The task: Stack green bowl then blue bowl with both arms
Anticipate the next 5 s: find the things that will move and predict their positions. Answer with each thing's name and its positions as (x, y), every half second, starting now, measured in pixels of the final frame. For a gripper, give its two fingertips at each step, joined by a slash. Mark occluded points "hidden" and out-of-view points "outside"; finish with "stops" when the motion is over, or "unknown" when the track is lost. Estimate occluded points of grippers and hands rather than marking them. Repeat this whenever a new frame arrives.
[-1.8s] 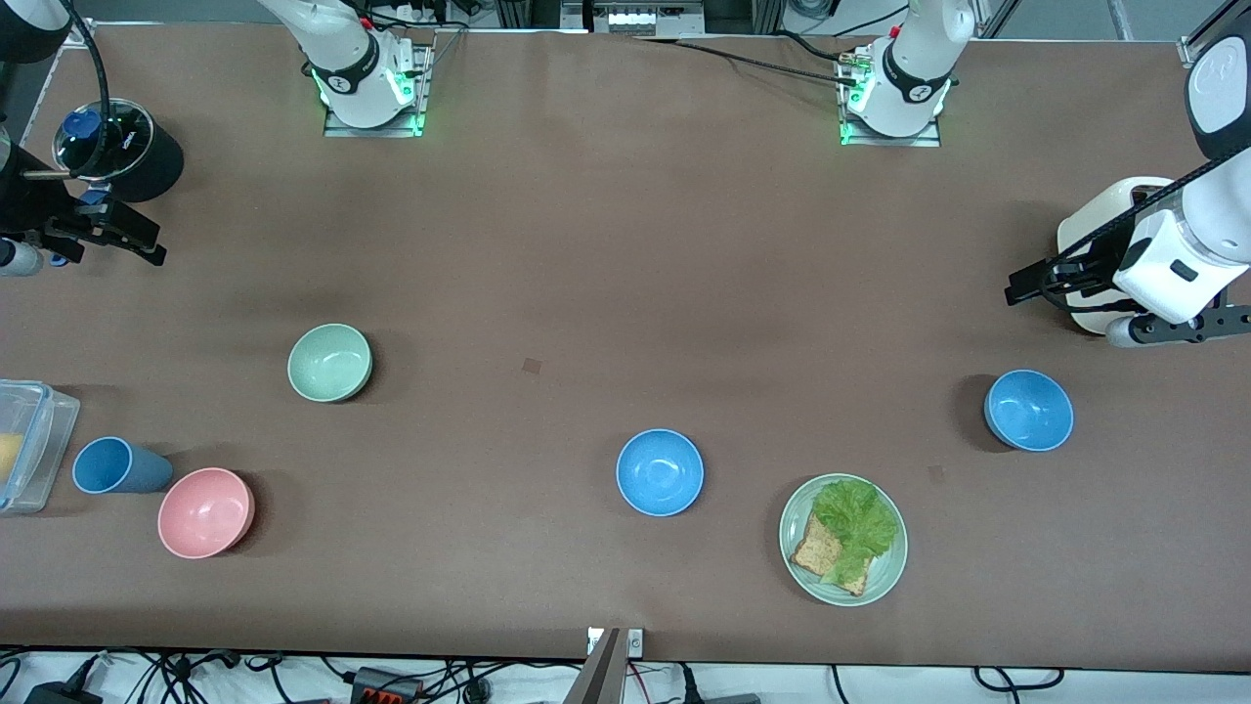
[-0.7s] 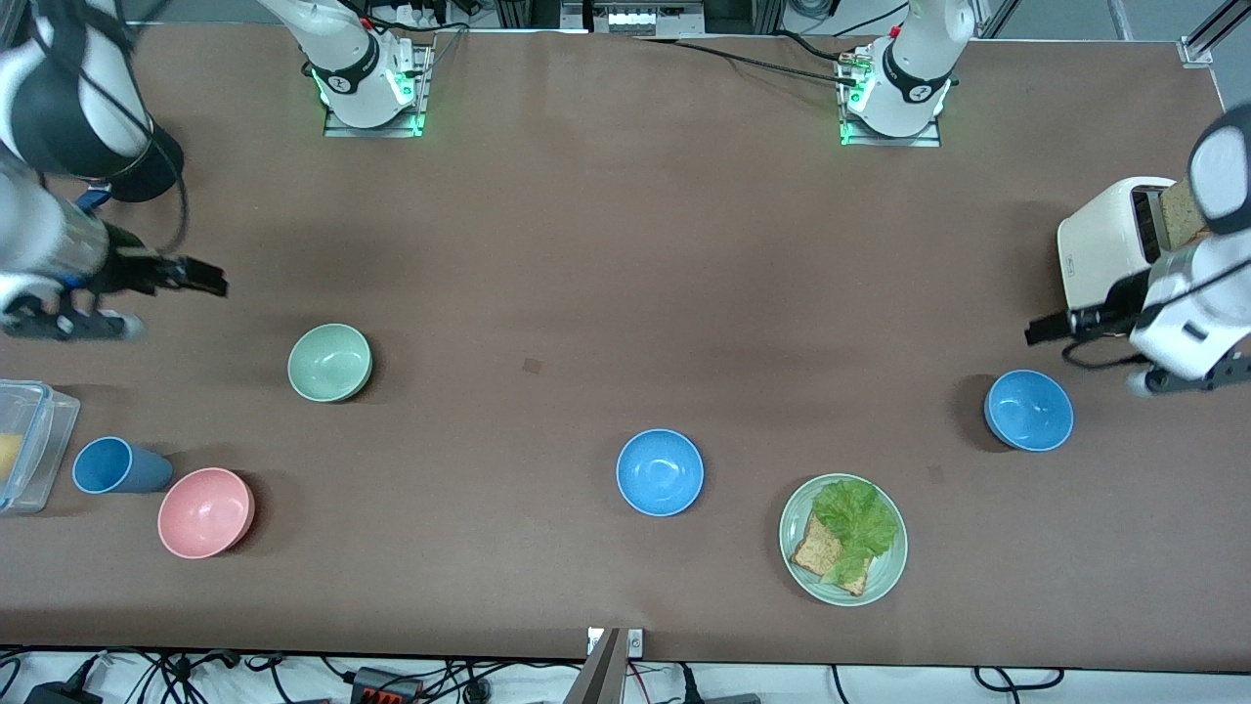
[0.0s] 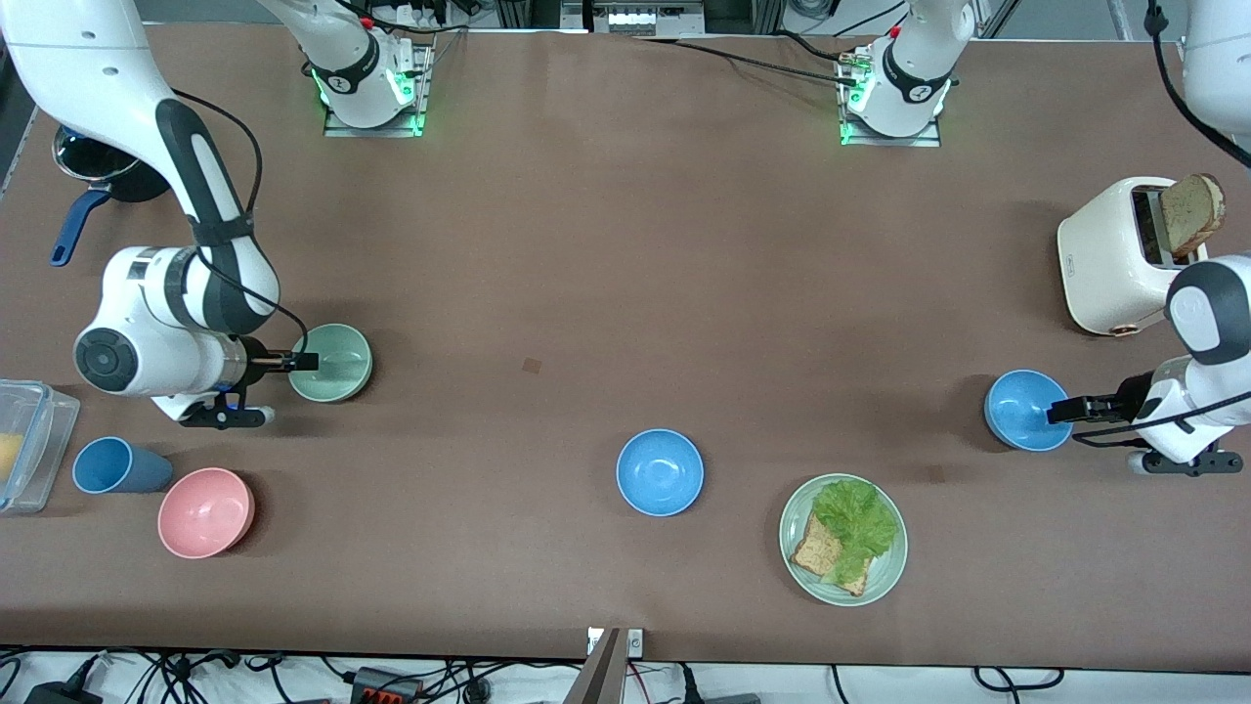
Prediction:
green bowl: (328, 364) (328, 364) (393, 344) (521, 308) (604, 290) (633, 296) (631, 297) (629, 299) hidden hidden (629, 299)
blue bowl: (1028, 411) (1028, 411) (1028, 411) (1028, 411) (1028, 411) (1017, 398) (974, 348) (815, 303) (741, 301) (667, 298) (628, 292)
robot's left gripper: (1050, 417)/(1106, 416) (1019, 419)/(1070, 427) (1033, 420)/(1084, 430) (1045, 415)/(1090, 421) (1050, 413)/(1074, 416) (1046, 404)/(1048, 405) (1011, 353)/(1014, 354) (845, 291)/(848, 291) (680, 274)/(683, 273) (671, 286)/(673, 286) (663, 280)/(665, 279)
robot's right gripper: (261, 360)/(311, 361) (289, 359)/(308, 359) (340, 350)/(343, 350) (480, 317)/(482, 316) (572, 289)/(575, 288) (593, 298)/(599, 298) (549, 320)/(595, 323) (362, 368)/(423, 385) (185, 358)/(253, 369) (53, 311)/(130, 318) (62, 287)/(138, 292)

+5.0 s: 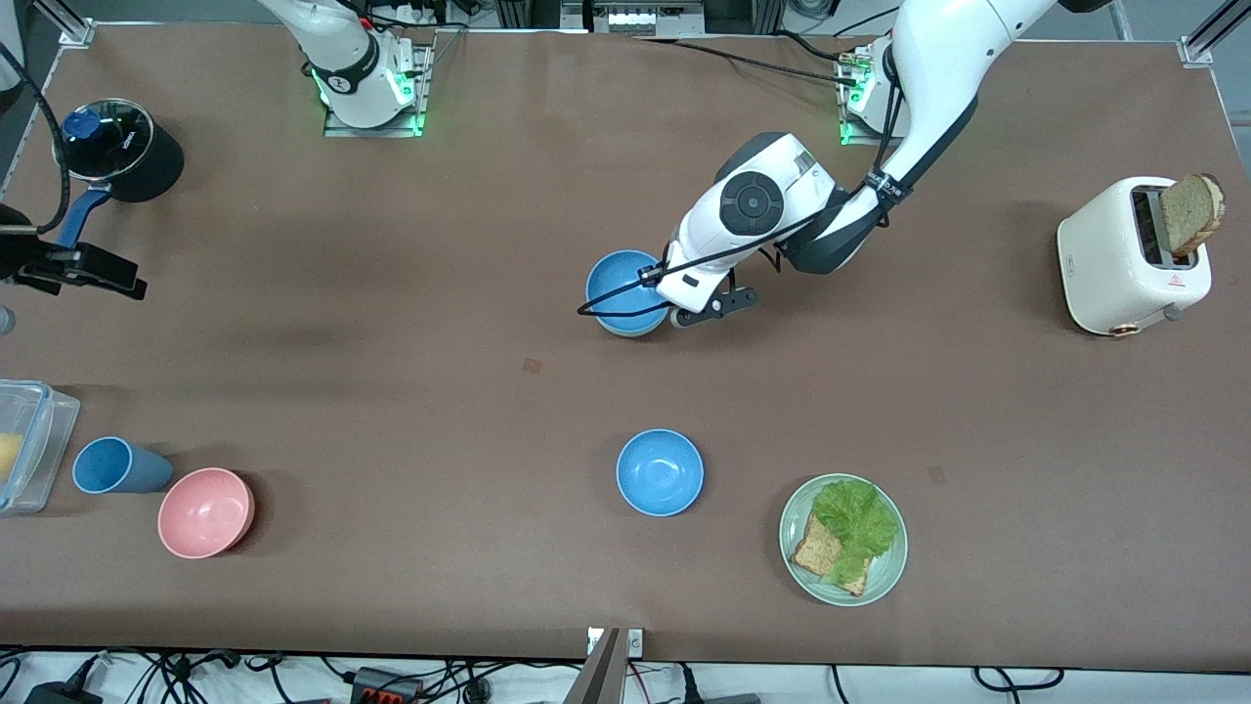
robot's left gripper: (662, 280)/(665, 279) (661, 284)/(663, 283) (666, 296)/(682, 290) (741, 327)/(759, 323) (845, 359)/(876, 361) (931, 377)/(995, 392) (1014, 325)/(1085, 335) (1042, 300)/(1120, 309) (1031, 297)/(1106, 305) stops
robot's right gripper: (62, 287)/(139, 291) (87, 254)/(161, 258) (90, 250)/(163, 253) stops

